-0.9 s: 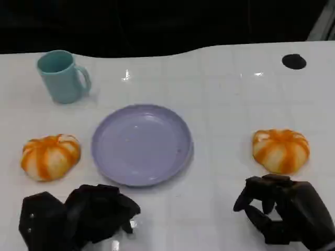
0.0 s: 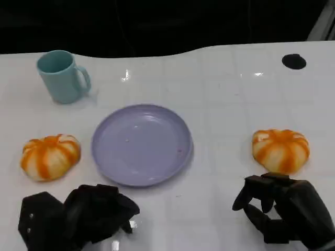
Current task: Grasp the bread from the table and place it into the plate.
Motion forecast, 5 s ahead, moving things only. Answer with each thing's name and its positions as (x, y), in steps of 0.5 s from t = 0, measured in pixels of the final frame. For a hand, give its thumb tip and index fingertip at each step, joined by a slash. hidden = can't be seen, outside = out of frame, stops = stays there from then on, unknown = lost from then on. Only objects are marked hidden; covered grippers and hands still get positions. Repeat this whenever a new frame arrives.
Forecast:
orange-striped round bread: (281, 151) (281, 151) (281, 151) (281, 151) (281, 151) (281, 151) (279, 152) (278, 153) (272, 149) (243, 139) (205, 132)
right black robot hand: (244, 205)/(233, 209) (242, 202)/(228, 196) (251, 184)/(236, 154) (270, 181)/(257, 128) (270, 180)/(255, 126) (271, 180)/(253, 128) (274, 176)/(258, 137) (274, 174)/(260, 146) (269, 172)/(257, 145) (242, 165)/(230, 137) (206, 158)/(193, 131)

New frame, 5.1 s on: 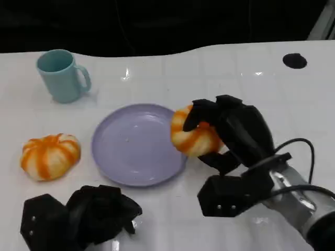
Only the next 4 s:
orange-striped round bread: (197, 131) (172, 141) (146, 151) (141, 153) stops
left black robot hand: (134, 234)/(141, 212) (135, 234)/(142, 213) (136, 234)/(143, 214) (137, 234)/(145, 214) (139, 234)/(146, 214) (139, 235)/(147, 215) (139, 236)/(147, 216) (136, 241)/(144, 220) (136, 241)/(144, 220)
right black robot hand: (199, 157)/(185, 130) (177, 156)/(161, 121) (156, 155)/(138, 112) (170, 162)/(154, 112) (192, 173)/(179, 115) (222, 185)/(210, 156) (249, 198)/(237, 199) (252, 212)/(242, 214) (251, 213)/(240, 215)

